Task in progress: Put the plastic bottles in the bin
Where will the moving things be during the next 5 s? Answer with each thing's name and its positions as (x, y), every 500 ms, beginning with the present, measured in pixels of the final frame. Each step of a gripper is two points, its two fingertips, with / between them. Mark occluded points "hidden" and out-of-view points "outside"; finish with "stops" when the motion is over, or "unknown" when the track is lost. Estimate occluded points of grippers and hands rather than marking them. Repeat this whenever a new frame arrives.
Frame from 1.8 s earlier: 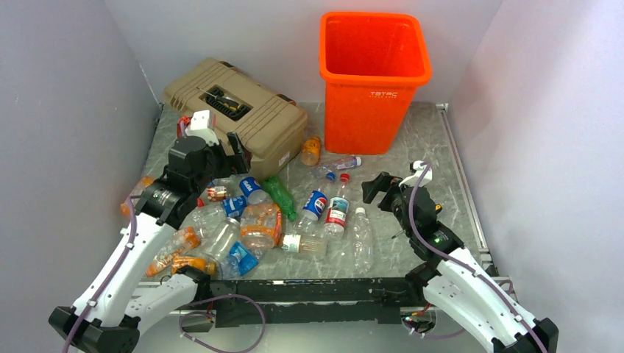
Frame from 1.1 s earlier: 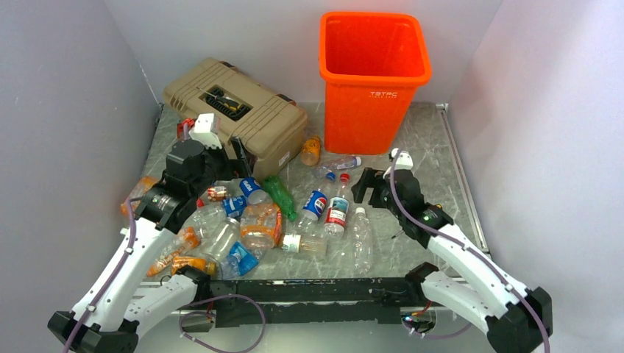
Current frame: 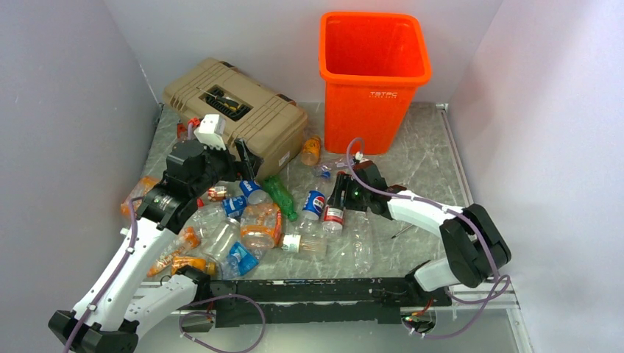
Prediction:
red-label water bottle: (335, 206) (338, 204) (326, 190) (313, 176) (301, 161) (299, 162) (297, 164) (303, 175) (305, 178) (305, 178) (311, 173)
robot's left gripper: (236, 156)/(262, 158) (236, 156)/(263, 159) (252, 161)/(275, 169) (287, 174)/(292, 193) (293, 181)/(297, 203) (297, 191)/(297, 199) (296, 193)/(297, 201) (300, 201)/(301, 210) (300, 201)/(301, 210) (299, 201)/(300, 210) (296, 192)/(301, 215)
robot's right gripper: (329, 202)/(345, 205) (329, 205)/(343, 208) (333, 184)/(342, 181) (313, 178)/(317, 172) (292, 172)/(295, 166) (287, 174)/(293, 160) (310, 154)/(329, 137) (288, 137)/(314, 126) (306, 133)/(320, 127) (305, 134)/(316, 130) (303, 135)/(310, 133)

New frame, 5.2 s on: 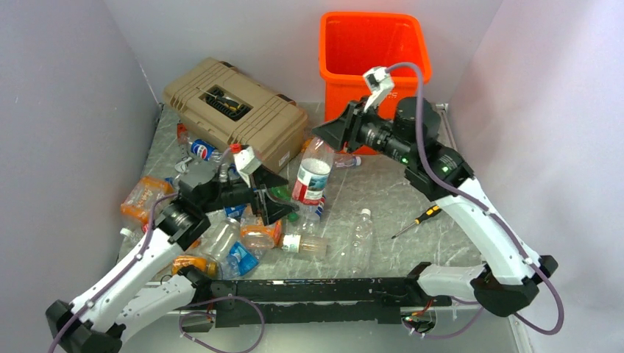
red-label water bottle: (314, 171) (345, 75) (364, 44) (354, 54) hidden hidden hidden hidden hidden hidden hidden
clear unlabelled bottle with white cap: (361, 241) (361, 241) (361, 241) (361, 241) (361, 241) (361, 241) (361, 241) (361, 241) (361, 241) (358, 242) (349, 227)
robot's left gripper: (288, 182)/(299, 206) (249, 159)/(273, 179) (242, 160)/(268, 174) (242, 160)/(268, 174) (244, 161)/(270, 175) (249, 161)/(275, 171) (292, 182)/(312, 192) (334, 218)/(357, 234) (339, 232)/(362, 249) (340, 235)/(361, 252) (340, 222)/(352, 235)
robot's right gripper: (315, 128)/(322, 125) (405, 28)/(418, 28) (373, 6)/(385, 8) (360, 26)/(370, 28) (349, 29)/(373, 33) (349, 94)/(378, 96) (370, 179)/(393, 190) (395, 171)/(417, 188) (399, 173)/(421, 189) stops

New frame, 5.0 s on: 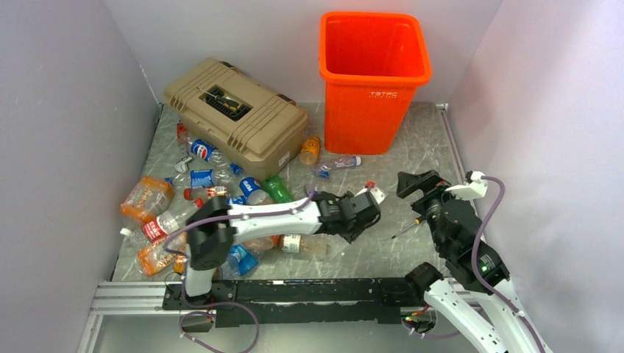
clear unlabelled bottle with white cap: (349, 227) (330, 201) (315, 188) (306, 195) (300, 198) (312, 180) (347, 142) (387, 60) (375, 37) (369, 52) (364, 62)
robot's left gripper: (339, 219)/(352, 231) (301, 180)/(315, 197) (290, 197)/(299, 218) (290, 203)/(297, 223) (289, 200)/(298, 219) (285, 192)/(300, 221) (266, 177)/(290, 204) (247, 166)/(277, 186) (236, 166)/(267, 183) stops
robot's right gripper: (401, 172)/(424, 186) (386, 168)/(411, 172) (360, 166)/(377, 156) (331, 170)/(338, 152) (312, 183)/(318, 164) (311, 171)/(313, 168) (360, 132)/(367, 127) (400, 44)/(413, 46) outside (381, 28)/(391, 31) (366, 46)/(376, 49)

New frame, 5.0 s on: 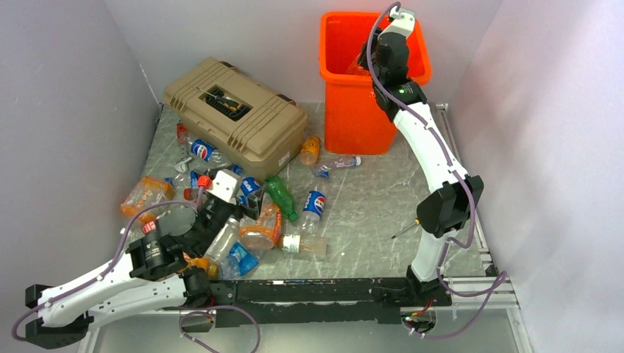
Pepsi bottle with blue cap: (314, 203) (314, 203) (314, 203) (314, 203) (314, 203) (314, 203) (314, 203) (312, 201) (313, 189) (319, 172) (320, 183)
robot's left gripper: (235, 165)/(267, 183) (239, 166)/(271, 184) (250, 168)/(280, 187) (276, 174)/(301, 197) (293, 183)/(316, 197) (300, 199)/(322, 211) (299, 208)/(319, 217) (300, 213)/(318, 222) (304, 207)/(316, 214) (310, 189)/(319, 201) (313, 196)/(318, 211)
robot's right gripper: (366, 47)/(375, 49) (356, 49)/(382, 56) (341, 81)/(368, 76) (342, 187)/(362, 185) (357, 191)/(376, 193) (357, 196)/(377, 198) (356, 198)/(375, 200) (357, 198)/(376, 200) (360, 195)/(380, 197) (356, 173)/(376, 164) (334, 154)/(350, 145)

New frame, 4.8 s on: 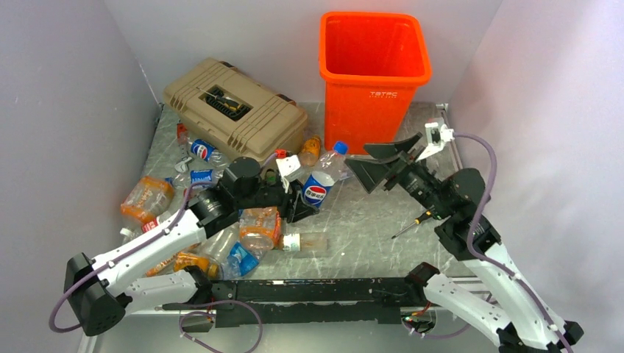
Pepsi bottle with blue cap: (321, 181) (319, 185) (319, 185) (321, 174) (406, 101) (383, 27) hidden hidden hidden hidden hidden
robot's left gripper: (313, 196)/(319, 210) (313, 197)/(318, 213) (313, 198)/(317, 213) (293, 178)/(311, 201) (270, 166)/(296, 181) (270, 167)/(296, 182) (269, 167)/(295, 182) (270, 167)/(295, 182) (272, 167)/(297, 183) stops
robot's right gripper: (345, 157)/(362, 144) (331, 152)/(344, 145) (328, 151)/(331, 149) (339, 149)/(344, 145) (441, 85)/(452, 83) (404, 2)/(418, 4) (405, 1)/(416, 6) (382, 32)/(391, 36) (362, 47)/(388, 56) (371, 37)/(401, 43) (355, 147)/(376, 148)

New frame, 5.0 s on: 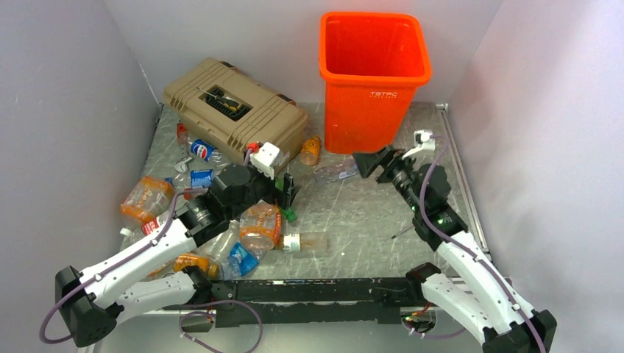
green plastic bottle: (280, 197) (280, 197) (280, 197) (280, 197) (280, 197) (280, 198) (281, 199) (283, 198) (287, 194) (291, 190) (295, 189)
robot's left gripper: (275, 169)/(300, 185) (298, 195)/(325, 211) (270, 219)/(299, 209) (226, 197)/(257, 190) (245, 191)/(273, 185) (248, 197)/(274, 191) (245, 209)/(273, 207) (245, 215)/(264, 215) (255, 205)/(274, 209) (276, 208)/(289, 214) (273, 199)/(304, 206)
robot's right gripper: (354, 152)/(375, 153) (361, 183)/(379, 187) (363, 188)/(382, 192) (360, 192)/(379, 196) (359, 192)/(377, 196) (358, 192)/(377, 196) (358, 192)/(377, 196) (359, 191)/(378, 195) (359, 191)/(378, 195) (364, 190)/(383, 193) (365, 191)/(385, 195)

